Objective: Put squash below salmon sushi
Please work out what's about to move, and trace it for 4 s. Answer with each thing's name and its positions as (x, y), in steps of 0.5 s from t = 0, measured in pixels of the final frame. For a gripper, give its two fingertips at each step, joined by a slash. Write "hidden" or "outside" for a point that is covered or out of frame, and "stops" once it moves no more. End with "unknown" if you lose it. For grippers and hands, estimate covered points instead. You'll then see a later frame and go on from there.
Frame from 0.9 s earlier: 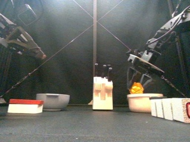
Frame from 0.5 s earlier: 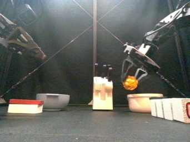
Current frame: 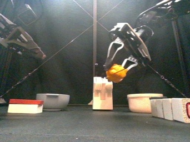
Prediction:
orange toy squash: (116, 73) (83, 73) (54, 71) (33, 77) (19, 89) (7, 101) (3, 106) stops
left gripper: (44, 58)/(45, 56) (44, 55)/(45, 54) (43, 55)/(44, 54) (42, 60)/(44, 58) (42, 62)/(44, 61) stops
right gripper: (106, 69)/(124, 72) (70, 68)/(92, 74) (39, 65)/(64, 72) (15, 71)/(42, 72) (2, 85)/(28, 81) (0, 92)/(21, 88) (3, 96)/(23, 91) (7, 98)/(28, 92) (11, 100)/(34, 94)

